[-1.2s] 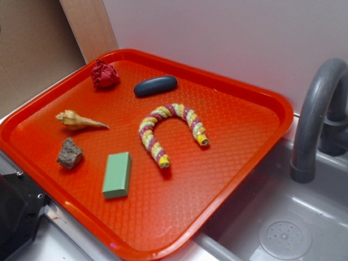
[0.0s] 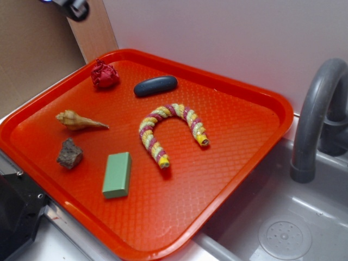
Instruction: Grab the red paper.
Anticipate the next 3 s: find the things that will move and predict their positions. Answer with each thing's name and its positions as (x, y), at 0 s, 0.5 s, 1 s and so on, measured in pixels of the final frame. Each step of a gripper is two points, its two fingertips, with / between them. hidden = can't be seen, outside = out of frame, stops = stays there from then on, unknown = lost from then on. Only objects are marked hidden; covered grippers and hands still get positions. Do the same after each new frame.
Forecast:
crumpled red paper: (104, 74) (104, 74) (104, 74) (104, 74) (104, 74) (88, 53) (78, 40)
robot gripper: (80, 19)/(43, 0) (112, 56)/(69, 20) (121, 90)/(90, 59) (115, 92)/(94, 71) (114, 91)/(98, 74) (100, 64)/(76, 45) (92, 47)/(64, 28)

